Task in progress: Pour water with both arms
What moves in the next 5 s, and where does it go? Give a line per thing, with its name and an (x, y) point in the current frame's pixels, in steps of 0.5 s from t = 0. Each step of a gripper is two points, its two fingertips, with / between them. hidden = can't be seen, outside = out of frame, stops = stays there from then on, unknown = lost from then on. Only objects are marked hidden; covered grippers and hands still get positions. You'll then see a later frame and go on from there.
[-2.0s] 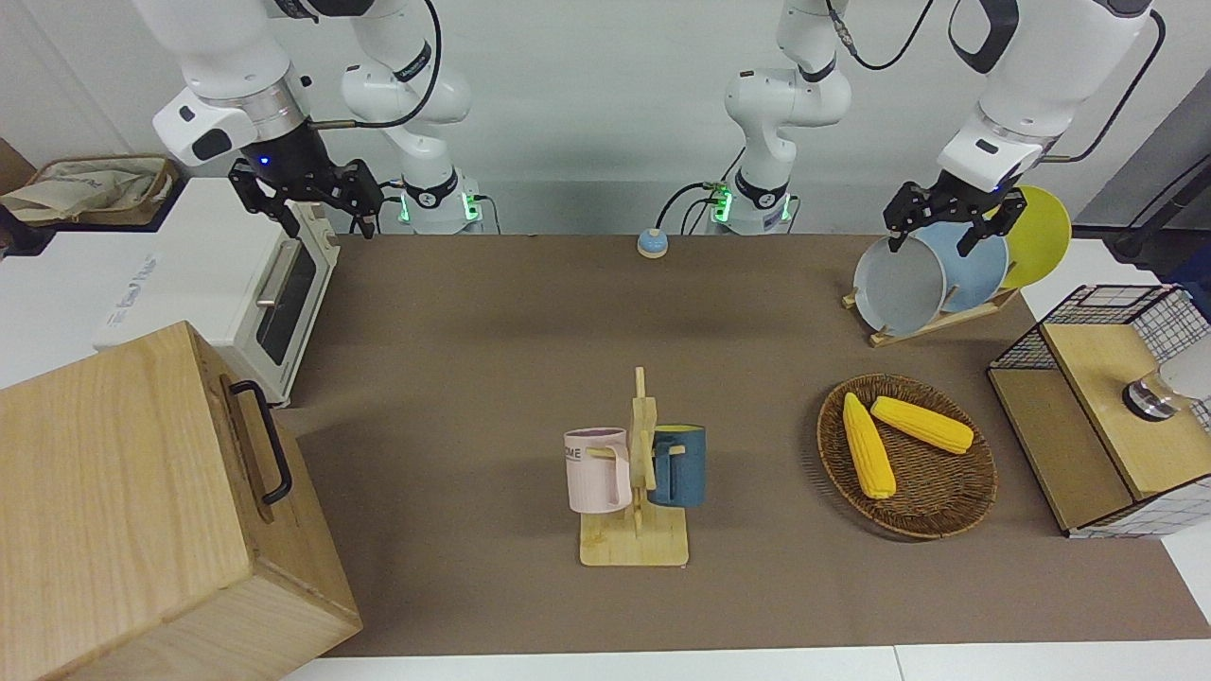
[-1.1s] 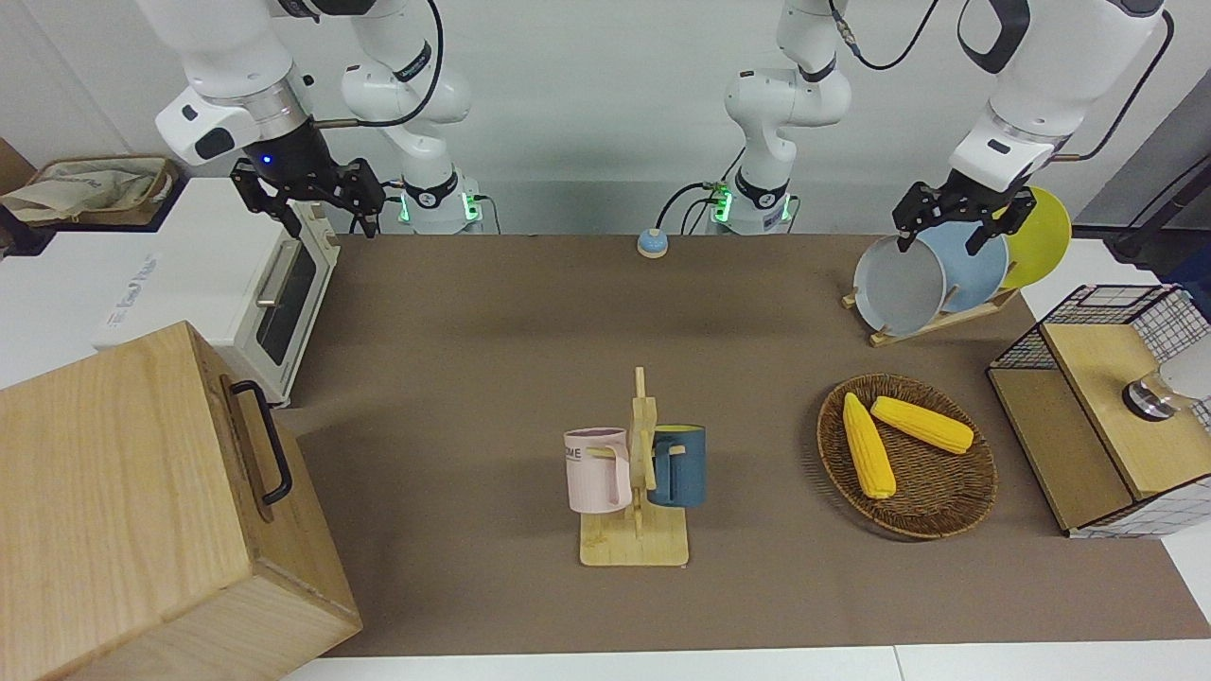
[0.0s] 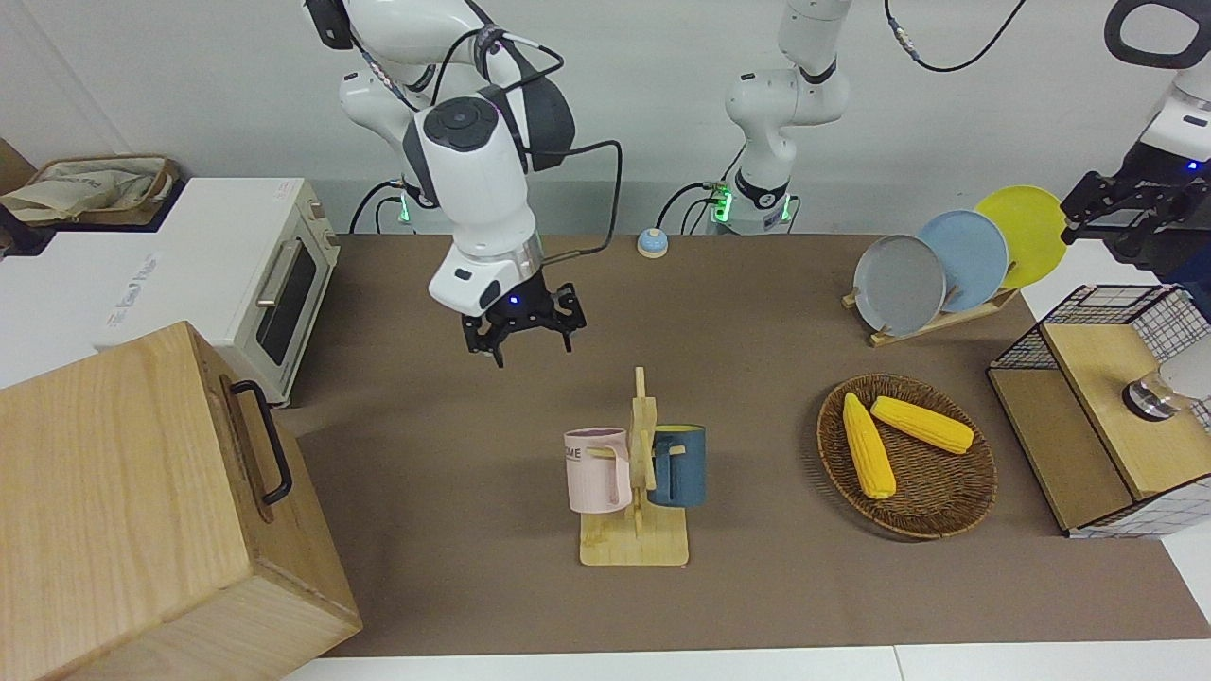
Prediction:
pink mug: (598, 469) (598, 469) (598, 469) (598, 469) (597, 470) (594, 473) (592, 469) (575, 454) (529, 434) (482, 414) (502, 363)
white bottle with silver cap: (1181, 380) (1181, 380) (1181, 380) (1181, 380) (1181, 380) (1181, 380) (1181, 380) (1183, 377) (1185, 359) (1186, 342) (1156, 300)
left gripper: (500, 367)/(570, 350) (535, 429)/(601, 409) (539, 448)/(606, 427) (540, 458)/(594, 438) (551, 461)/(575, 444) (556, 460)/(564, 450) (554, 456)/(561, 447) (538, 441)/(546, 433) (494, 421)/(501, 413) (450, 401)/(457, 394) (473, 352)/(482, 346)
right gripper: (1067, 240)/(1141, 255) (1113, 263)/(1182, 280) (1139, 321)/(1208, 323) (1152, 342)/(1209, 333) (1155, 365)/(1207, 352) (1172, 368)/(1204, 356) (1182, 379)/(1206, 366) (1186, 377)/(1207, 364) (1191, 358)/(1208, 347) (1197, 340)/(1209, 331) (1146, 308)/(1182, 290)

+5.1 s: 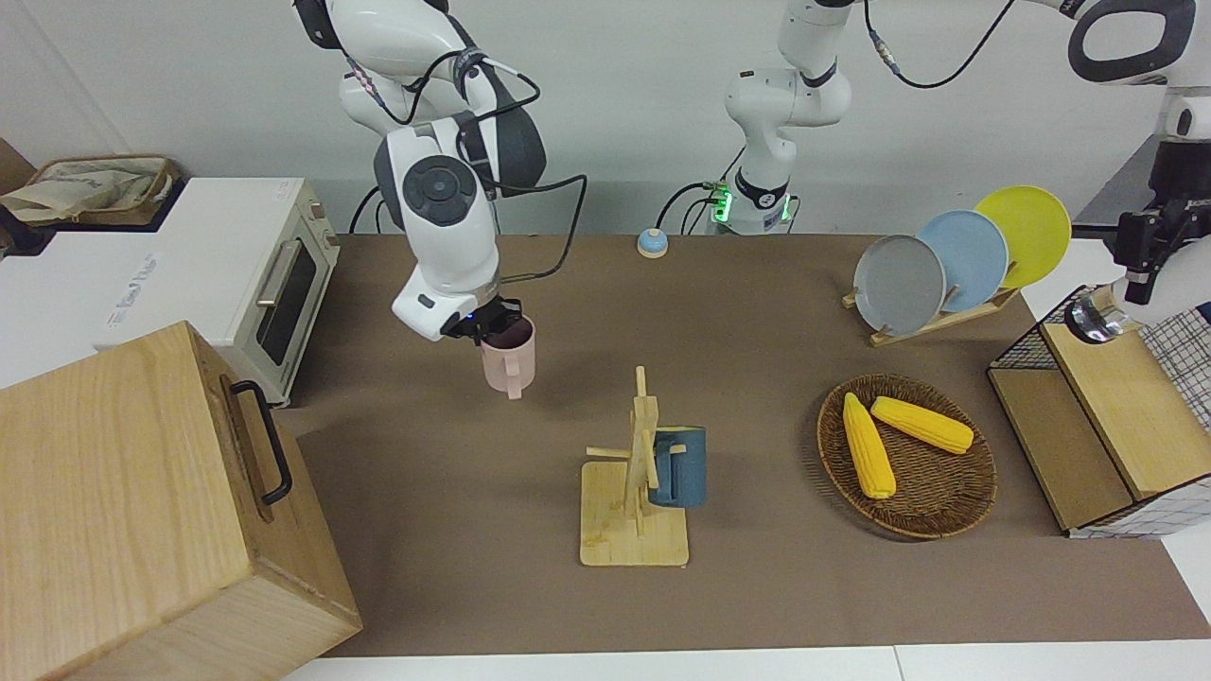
pink mug: (507, 356) (619, 322) (681, 326) (709, 334) (718, 341) stops
white bottle with silver cap: (1150, 293) (1048, 281) (952, 265) (899, 257) (874, 254) (849, 253) (771, 253) (741, 261) (731, 269) (733, 278) (734, 281)
left gripper: (479, 344)/(488, 339) (605, 309)/(614, 303) (674, 312)/(683, 305) (699, 320)/(718, 312) (697, 330)/(732, 322) (649, 310)/(701, 307) (489, 282)/(555, 288) (368, 266)/(441, 270) (310, 255)/(385, 257) (301, 248)/(377, 251) (297, 244)/(373, 248)
right gripper: (1137, 303)/(1177, 284) (1020, 297)/(1069, 278) (926, 280)/(977, 265) (875, 270)/(926, 258) (851, 265)/(902, 256) (827, 262)/(877, 255) (750, 250)/(799, 250) (721, 255)/(769, 258) (712, 264)/(759, 267) (713, 274)/(759, 275) (713, 277)/(759, 277)

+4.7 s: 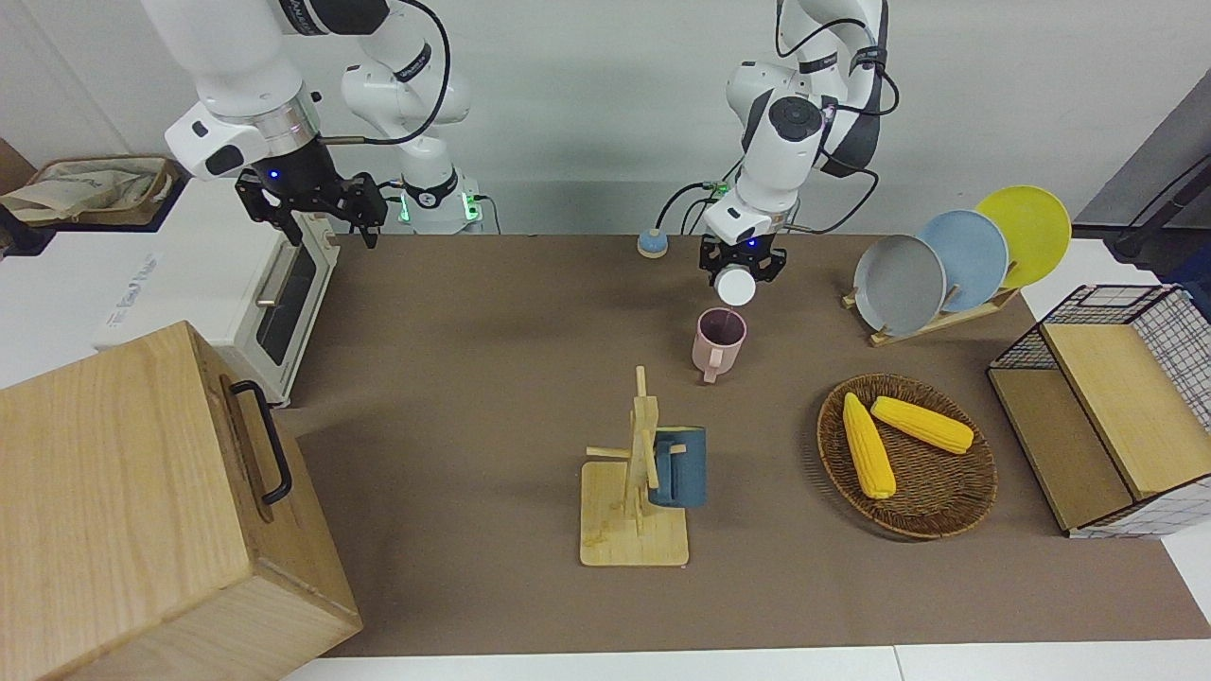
white bottle with silver cap: (734, 282) (734, 281) (735, 279) (736, 277) (737, 276) (738, 275) (739, 273) (756, 277) (846, 282) (974, 289) (1091, 293)
right gripper: (713, 278)/(759, 278) (713, 277)/(759, 277) (714, 275)/(760, 275) (715, 273)/(761, 273) (715, 272)/(761, 272) (715, 271)/(761, 271) (717, 270)/(763, 269) (732, 276)/(782, 273) (820, 289)/(872, 280) (946, 303)/(998, 287) (1067, 306)/(1114, 289)

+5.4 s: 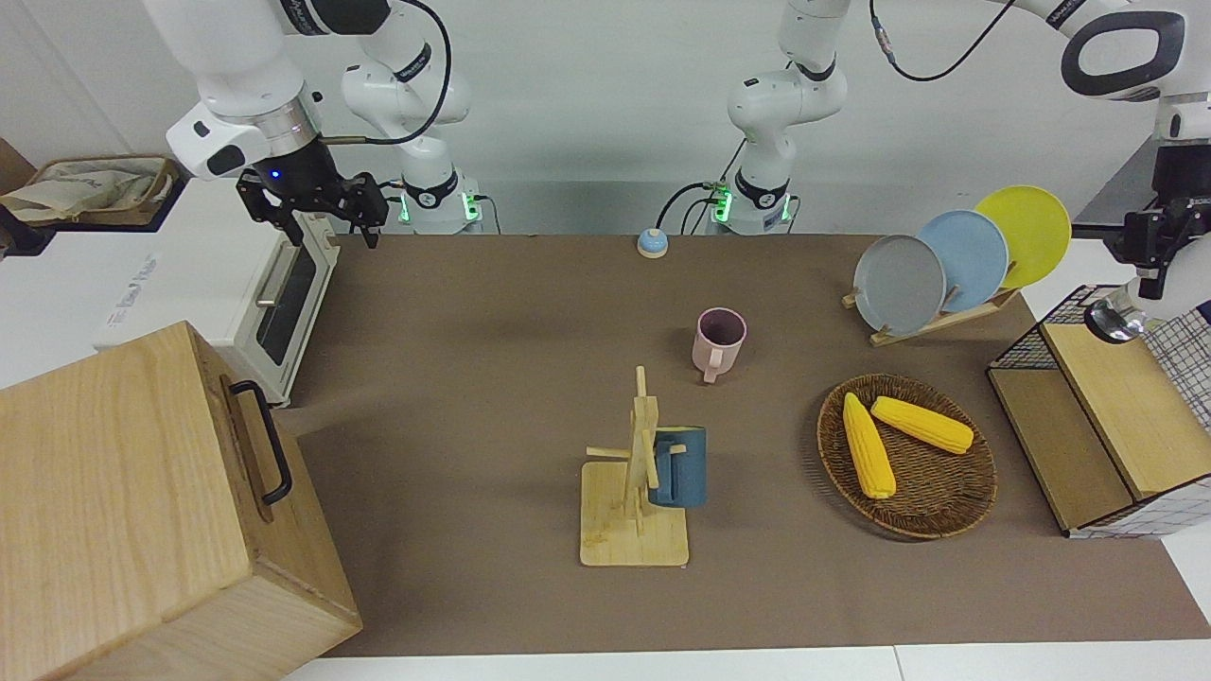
white bottle with silver cap: (1160, 293) (1168, 319) (1176, 345) (1178, 358) stops
right gripper: (1150, 299)/(1188, 284) (1162, 321)/(1195, 308) (1174, 343)/(1202, 333) (1177, 355)/(1205, 345) (1174, 360)/(1204, 350) (1171, 365)/(1204, 353) (1166, 357)/(1206, 346) (1157, 340)/(1209, 328) (1148, 302)/(1207, 304) (1121, 274)/(1186, 285) (1060, 255)/(1129, 268)

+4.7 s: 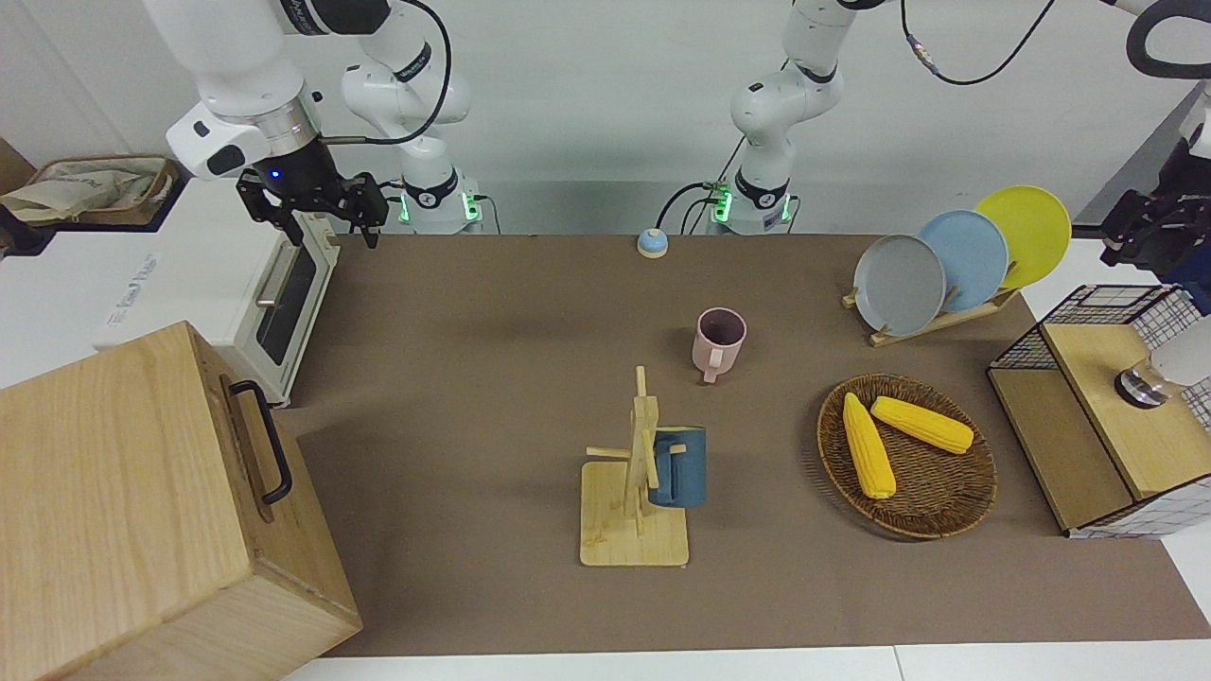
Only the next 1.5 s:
right gripper: (1107, 261)/(1175, 276) (1020, 250)/(1089, 261) (932, 238)/(1002, 246) (874, 231)/(944, 236)

